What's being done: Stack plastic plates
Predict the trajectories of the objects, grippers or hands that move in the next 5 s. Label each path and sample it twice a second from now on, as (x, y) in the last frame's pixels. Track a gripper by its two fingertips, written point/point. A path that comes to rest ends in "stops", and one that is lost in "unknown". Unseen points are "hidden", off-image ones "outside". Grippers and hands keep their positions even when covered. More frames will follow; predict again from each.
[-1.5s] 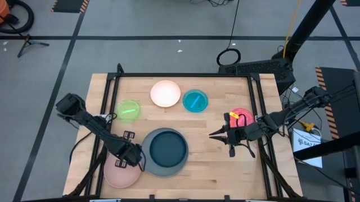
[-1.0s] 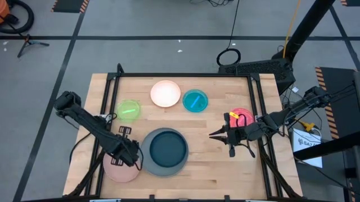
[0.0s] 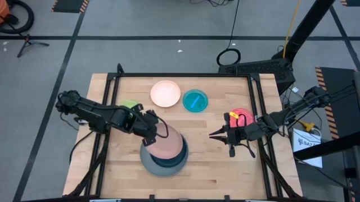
dusty pink plate: (164, 141) (165, 144) (167, 147) stops
robot's left gripper: (153, 124)/(153, 125) (160, 127)/(160, 127) (160, 127)/(161, 129) (160, 124)/(161, 129) (153, 123)/(154, 128) (149, 112)/(151, 117) (142, 101)/(144, 106) (140, 99)/(142, 104) stops
robot's right gripper: (209, 137)/(209, 135) (210, 137)/(210, 135) (210, 137)/(210, 135) (210, 135)/(210, 133) (208, 124)/(208, 123) (199, 106)/(199, 105) (190, 99)/(190, 98) (188, 106)/(190, 104) (188, 113)/(190, 109) (189, 110)/(190, 109) (191, 115)/(192, 113)

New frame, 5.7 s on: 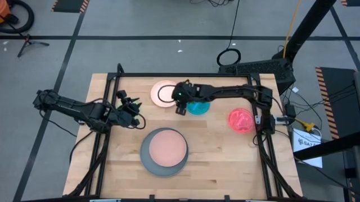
pale peach plate: (165, 94) (165, 94) (166, 93) (169, 96) (167, 126) (167, 141) (166, 148) stops
robot's right gripper: (176, 102)/(177, 97) (169, 108)/(169, 103) (169, 107)/(169, 105) (170, 105)/(170, 104) (172, 141)/(172, 141) (173, 155)/(173, 154) (173, 157)/(172, 153) (179, 141)/(179, 135) (184, 118)/(184, 114) (191, 112)/(192, 107) (195, 116)/(196, 112)

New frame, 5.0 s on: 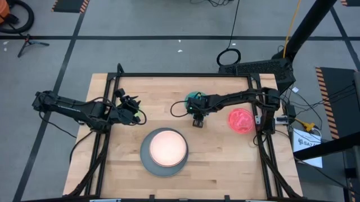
translucent blue plate: (197, 103) (197, 102) (184, 113) (171, 124) (161, 135) (165, 146) (168, 147) stops
robot's left gripper: (138, 96)/(140, 100) (138, 96)/(140, 100) (138, 96)/(140, 100) (138, 96)/(141, 100) (138, 96)/(140, 100) (138, 96)/(140, 100) (138, 96)/(140, 100) (138, 96)/(140, 100) (138, 96)/(140, 100) (138, 96)/(141, 100) (141, 107)/(142, 111)
robot's right gripper: (195, 116)/(196, 112) (195, 114)/(195, 112) (191, 111)/(191, 111) (176, 122)/(176, 122) (169, 145)/(168, 145) (173, 155)/(173, 155) (175, 154)/(174, 153) (175, 155)/(174, 151) (175, 153)/(174, 149) (180, 147)/(179, 143) (193, 135)/(193, 131)

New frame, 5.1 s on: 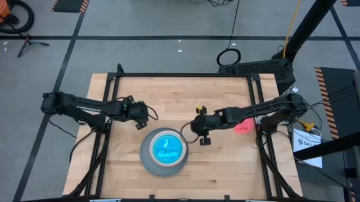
translucent green plate: (128, 111) (128, 111) (128, 111) (128, 111) (130, 109) (133, 107) (139, 108) (156, 118) (165, 135) (166, 142) (167, 145)
robot's left gripper: (141, 109)/(143, 113) (140, 111)/(142, 114) (138, 110)/(141, 113) (136, 112)/(139, 115) (138, 115)/(138, 115) (139, 115)/(140, 115) (145, 117)/(145, 117) (154, 132)/(154, 132) (160, 148)/(160, 148) (161, 155)/(161, 155) (161, 156)/(161, 156)

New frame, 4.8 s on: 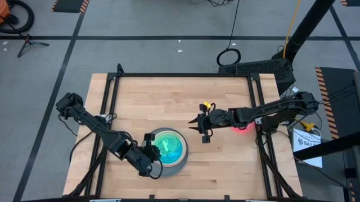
translucent hot pink plate: (241, 121) (241, 121) (241, 121) (241, 121) (241, 121) (241, 121) (240, 117) (217, 109) (186, 129) (172, 144) (170, 153)
robot's left gripper: (161, 156)/(161, 156) (161, 155)/(161, 157) (162, 152)/(161, 155) (158, 149)/(157, 152) (157, 147)/(157, 150) (156, 148)/(156, 151) (156, 148)/(156, 151) (147, 135)/(147, 138) (141, 127)/(142, 130) stops
robot's right gripper: (188, 127)/(188, 123) (188, 127)/(188, 123) (188, 127)/(188, 123) (198, 116)/(200, 113) (225, 118)/(228, 117) (228, 120)/(231, 119) (229, 120)/(229, 120) (218, 115)/(218, 115) (188, 140)/(188, 140) (181, 156)/(181, 156) (181, 159)/(180, 158)

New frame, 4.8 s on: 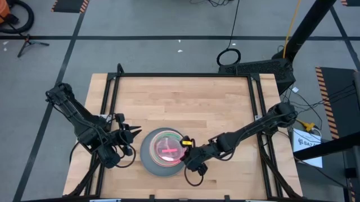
robot's left gripper: (141, 127)/(142, 130) (141, 127)/(142, 130) (141, 128)/(141, 131) (147, 126)/(147, 129) (157, 126)/(156, 129) (145, 118)/(145, 118) (137, 112)/(137, 112) (141, 116)/(141, 116) stops
robot's right gripper: (180, 159)/(180, 159) (181, 160)/(180, 158) (183, 156)/(182, 154) (191, 136)/(191, 135) (204, 119)/(204, 119) (216, 117)/(216, 117) (223, 113)/(223, 113) (224, 111)/(224, 111) (224, 110)/(224, 109) (225, 106)/(225, 106) (225, 106)/(225, 106)

